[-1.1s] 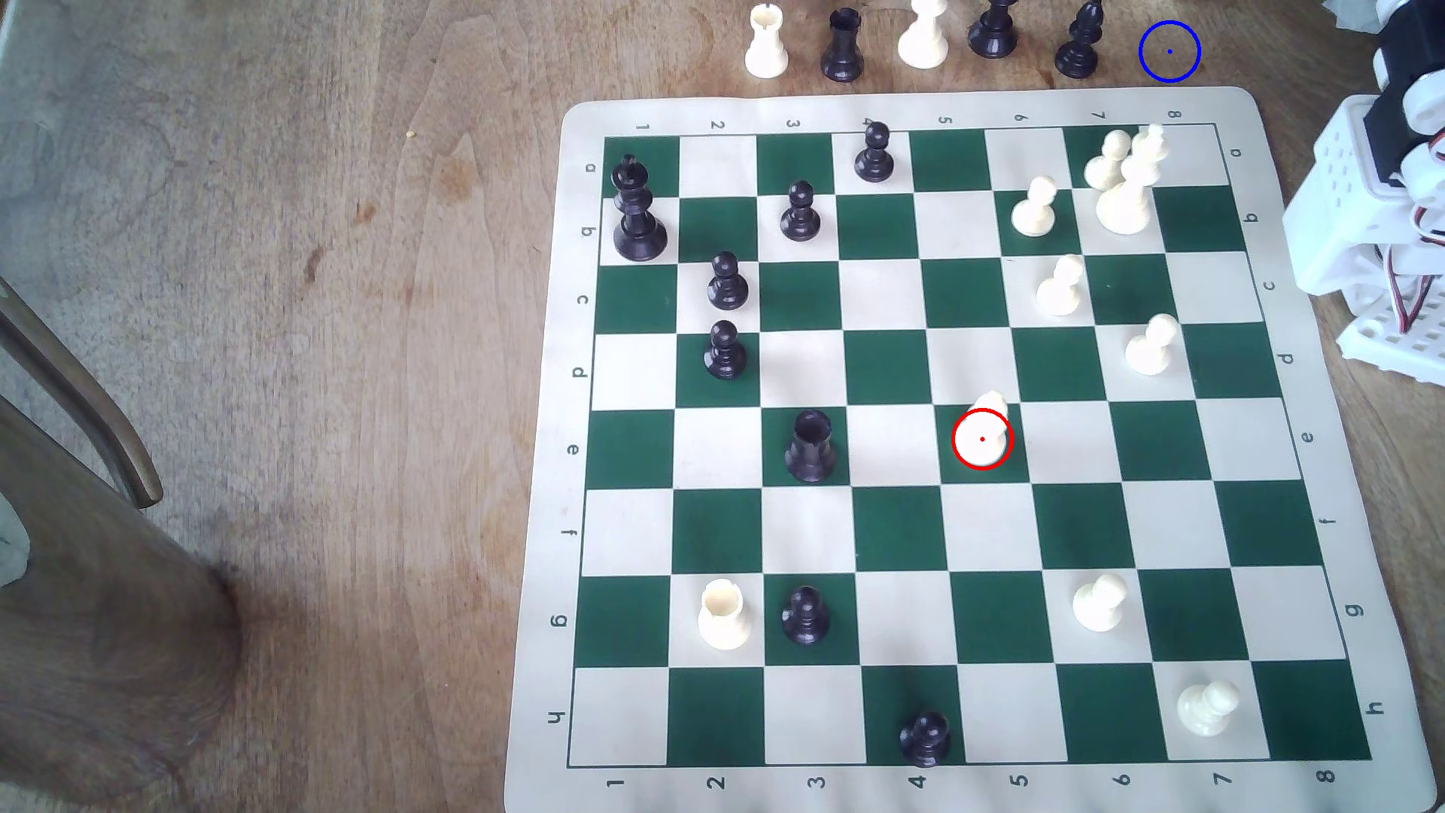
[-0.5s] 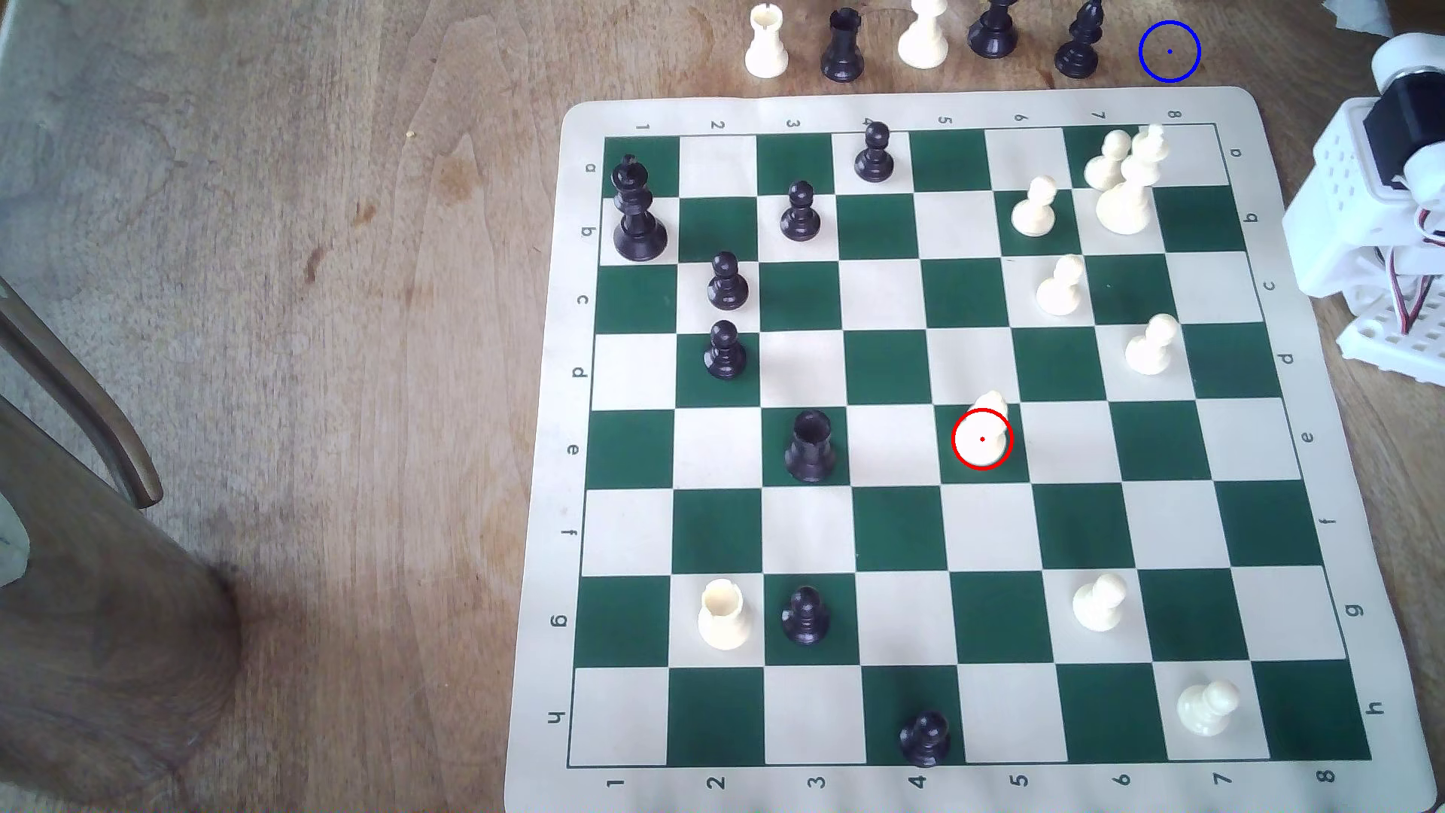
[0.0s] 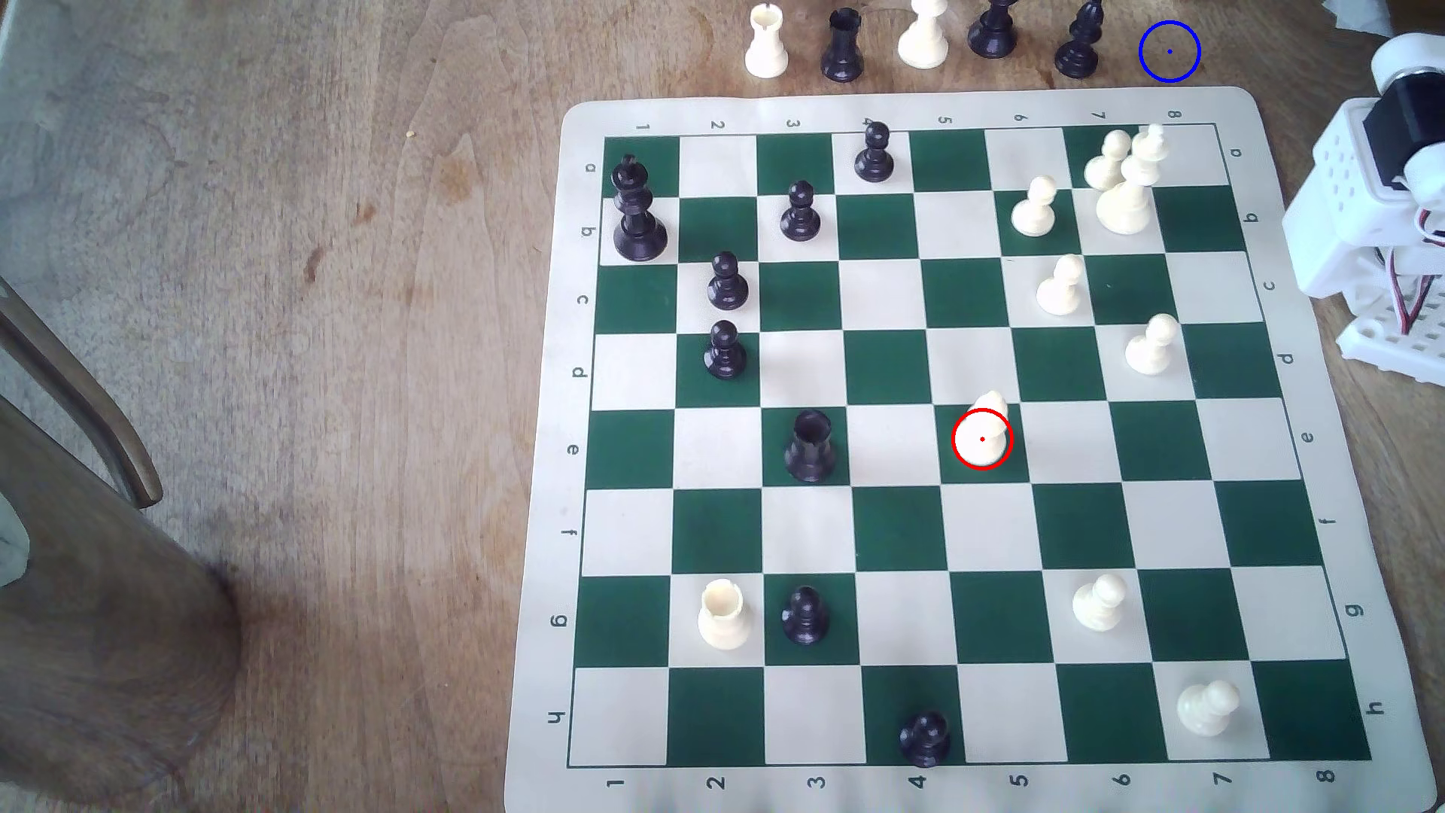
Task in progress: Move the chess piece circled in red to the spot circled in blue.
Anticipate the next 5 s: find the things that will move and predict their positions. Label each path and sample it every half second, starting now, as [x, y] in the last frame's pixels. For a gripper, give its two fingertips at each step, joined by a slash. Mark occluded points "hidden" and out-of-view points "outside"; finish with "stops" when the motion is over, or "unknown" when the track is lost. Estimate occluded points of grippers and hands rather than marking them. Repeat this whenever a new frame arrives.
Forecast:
gripper: outside outside outside [994, 260]/[996, 200] [1043, 405]/[1036, 352] [981, 416]/[973, 364] [988, 437]/[979, 386] [1008, 454]/[998, 403] [983, 456]/[976, 410] [979, 458]/[971, 413] [967, 455]/[961, 420]

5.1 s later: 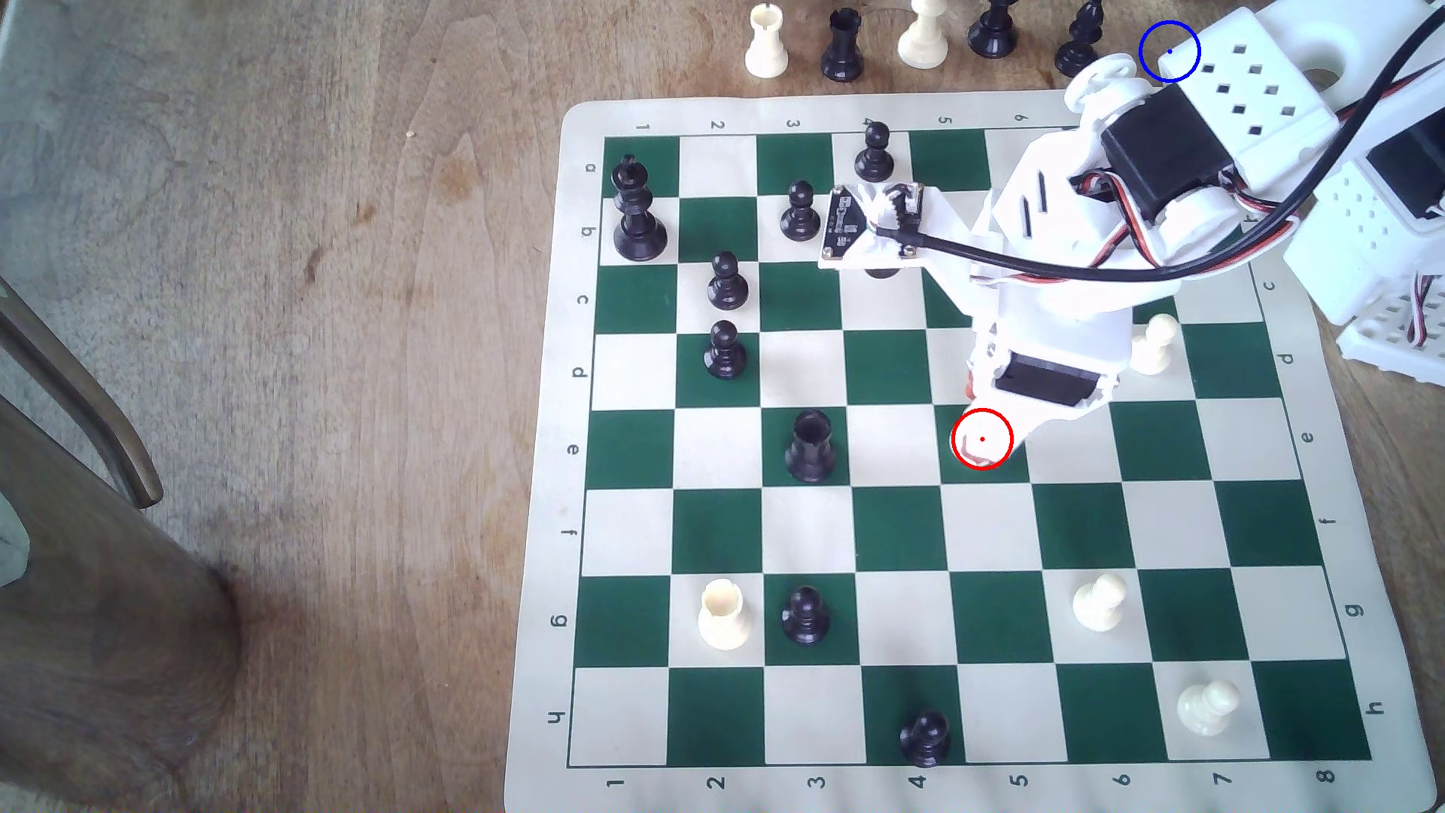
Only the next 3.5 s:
white chess bishop: [982, 429] [982, 429] [951, 323] [1017, 177] [1109, 29] [1167, 2] [1173, 19] [1164, 34]
gripper: [965, 453]/[960, 421] [969, 451]/[965, 429] [939, 340]/[937, 320] [1021, 100]/[1025, 83] [1096, 15]/[1106, 1] outside outside [1138, 21]/[1151, 12]

